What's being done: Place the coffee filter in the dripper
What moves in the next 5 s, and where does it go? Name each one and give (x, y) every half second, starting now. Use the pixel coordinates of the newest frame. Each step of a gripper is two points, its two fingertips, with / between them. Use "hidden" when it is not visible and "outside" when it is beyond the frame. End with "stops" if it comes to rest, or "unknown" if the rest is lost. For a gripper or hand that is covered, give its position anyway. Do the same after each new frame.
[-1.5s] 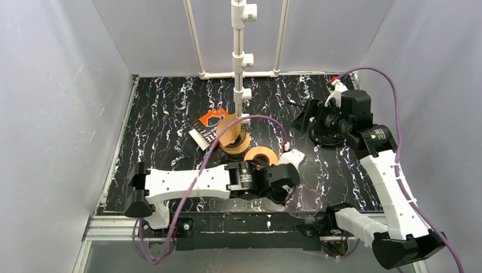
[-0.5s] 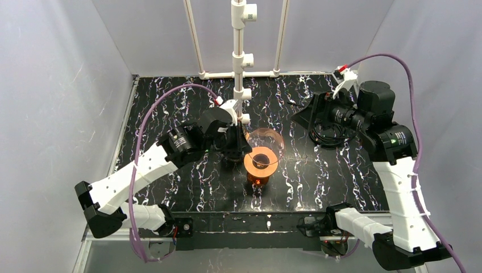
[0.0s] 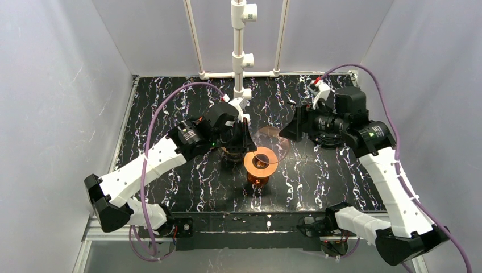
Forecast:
clear glass dripper: (270, 145) (270, 144) (269, 142) (268, 143) (265, 147) (263, 151) (263, 152) (263, 154) stops
robot's left gripper: (255, 148)/(256, 148) (257, 146)/(258, 146) (255, 144)/(272, 144) (237, 133)/(256, 133) (203, 141)/(224, 140) (200, 150)/(221, 149) (201, 153)/(223, 150) (203, 153)/(224, 150) (208, 151)/(228, 148) (216, 150)/(233, 148) (233, 156)/(244, 154)
robot's right gripper: (279, 133)/(294, 128) (278, 136)/(280, 135) (282, 136)/(282, 136) (278, 139)/(278, 139) (272, 144)/(272, 144) (271, 148)/(271, 148) (273, 148)/(273, 148) (272, 151)/(272, 151) (270, 152)/(274, 151) (264, 150)/(280, 146) (270, 140)/(283, 139)

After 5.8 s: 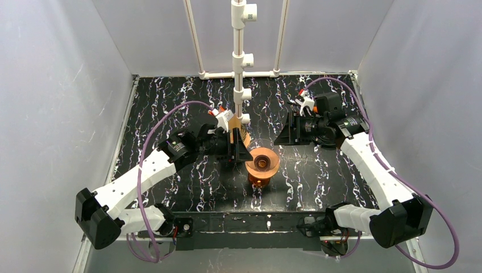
robot's left gripper: (243, 160)/(253, 158) (245, 160)/(252, 159) (246, 160)/(252, 159) (240, 156)/(253, 155) (218, 136)/(235, 135) (183, 142)/(201, 133) (188, 150)/(197, 137) (193, 149)/(199, 138) (194, 148)/(199, 140) stops
robot's right gripper: (274, 142)/(284, 143) (275, 144)/(283, 145) (275, 144)/(283, 145) (275, 143)/(283, 144) (274, 141)/(283, 142) (274, 139)/(284, 139) (275, 135)/(285, 135) stops

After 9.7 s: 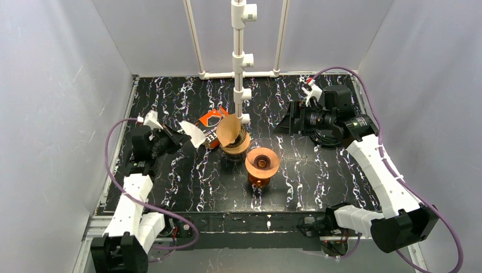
white paper coffee filter: (193, 133) (197, 125) (215, 121) (247, 145) (248, 160) (252, 155) (253, 151) (254, 147) (257, 136) (266, 128) (272, 130)
robot's left gripper: (190, 137)/(190, 136) (187, 126)/(188, 125) (208, 125)/(208, 125) (238, 147)/(238, 148) (235, 158)/(235, 160) (238, 152)/(238, 153) (240, 149)/(240, 151) (241, 146)/(242, 151) (233, 126)/(242, 152) (218, 123)/(237, 135) (208, 135)/(228, 140)
robot's right gripper: (274, 130)/(288, 130) (274, 129)/(289, 128) (274, 127)/(288, 125) (278, 121)/(291, 116) (273, 129)/(280, 120) (267, 147)/(269, 136) (260, 149)/(264, 139) (261, 143)/(261, 143) (264, 137)/(264, 137) (271, 132)/(271, 132) (278, 133)/(278, 133)

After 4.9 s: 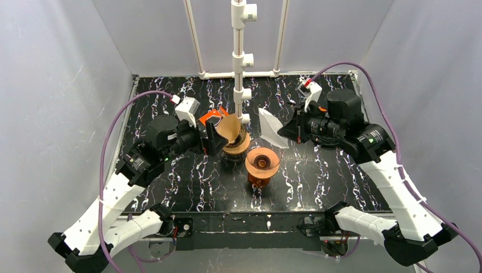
white paper coffee filter: (272, 128) (275, 141) (272, 145) (270, 148) (269, 149) (268, 149) (265, 150) stops
robot's left gripper: (208, 134)/(228, 140) (219, 139)/(240, 141) (231, 139)/(254, 143) (240, 146)/(262, 150) (247, 146)/(265, 147) (256, 146)/(265, 147) (258, 149)/(259, 149) (249, 151)/(250, 152) (253, 149)/(254, 149) (244, 147)/(245, 147) (239, 146)/(240, 146)
robot's right gripper: (278, 131)/(278, 131) (280, 143)/(280, 143) (276, 147)/(276, 147) (271, 150)/(275, 149) (266, 150)/(272, 148) (266, 150)/(273, 147) (268, 147)/(273, 145) (274, 145)/(276, 144) (272, 147)/(275, 146) (276, 144)/(276, 144) (281, 143)/(281, 142)

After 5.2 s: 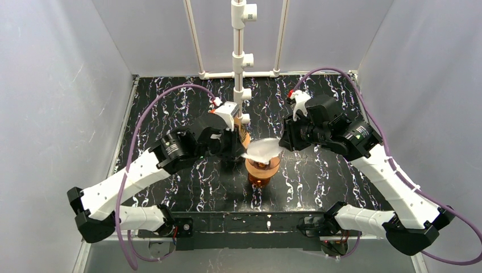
robot's left gripper: (243, 149)/(245, 149) (243, 150)/(260, 155) (238, 152)/(256, 156) (239, 154)/(257, 158) (238, 147)/(258, 151) (233, 135)/(251, 136) (198, 123)/(217, 117) (171, 127)/(192, 121) (159, 137)/(181, 131) (158, 141)/(180, 136) (161, 145)/(182, 142)
robot's right gripper: (279, 143)/(284, 141) (276, 145)/(284, 141) (277, 148)/(281, 147) (277, 150)/(279, 149) (271, 143)/(283, 139) (265, 143)/(283, 137) (264, 126)/(284, 122) (300, 114)/(319, 120) (324, 128)/(345, 135) (328, 136)/(349, 143) (326, 139)/(346, 145)

